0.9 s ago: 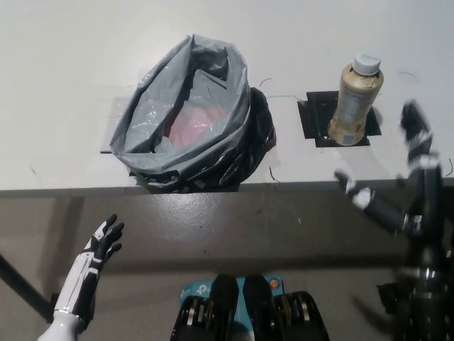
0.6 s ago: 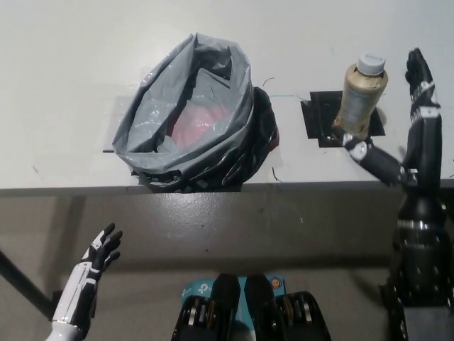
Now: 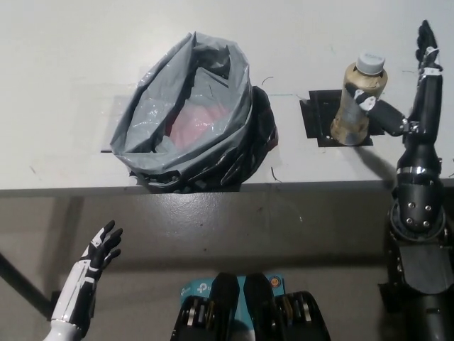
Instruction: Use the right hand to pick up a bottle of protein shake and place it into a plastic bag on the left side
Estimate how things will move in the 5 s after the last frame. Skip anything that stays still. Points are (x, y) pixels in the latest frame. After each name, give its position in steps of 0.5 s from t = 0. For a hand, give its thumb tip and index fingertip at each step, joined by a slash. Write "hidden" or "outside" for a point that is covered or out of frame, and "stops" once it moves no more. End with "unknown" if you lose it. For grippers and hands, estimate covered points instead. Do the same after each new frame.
tan protein shake bottle with white cap: (358, 100) (358, 100) (358, 100) (358, 100) (392, 71) (390, 46) (262, 17) (186, 32) (141, 45) (161, 63) (179, 95)
left robot hand: (113, 221)/(121, 229) (116, 222)/(125, 231) (118, 220)/(128, 229) (121, 222)/(130, 230) (123, 217)/(132, 227) (124, 218)/(133, 227) (124, 224)/(133, 234) (126, 221)/(135, 230) (128, 217)/(135, 227) (126, 210)/(134, 218) (125, 214)/(133, 223)
right robot hand: (348, 85)/(426, 21) (361, 83)/(442, 25) (341, 104)/(408, 45) (335, 119)/(387, 67) (372, 74)/(413, 79) (368, 50)/(411, 53) (242, 35)/(278, 3) (186, 56)/(196, 12) (157, 73)/(149, 22) (178, 90)/(157, 31) (169, 90)/(149, 18)

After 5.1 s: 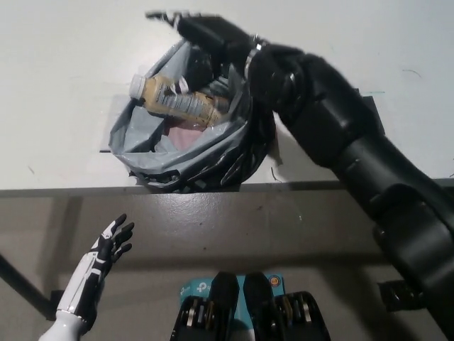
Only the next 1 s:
right robot hand: (167, 90)/(147, 15) (172, 10)/(206, 0) (306, 85)/(344, 0)

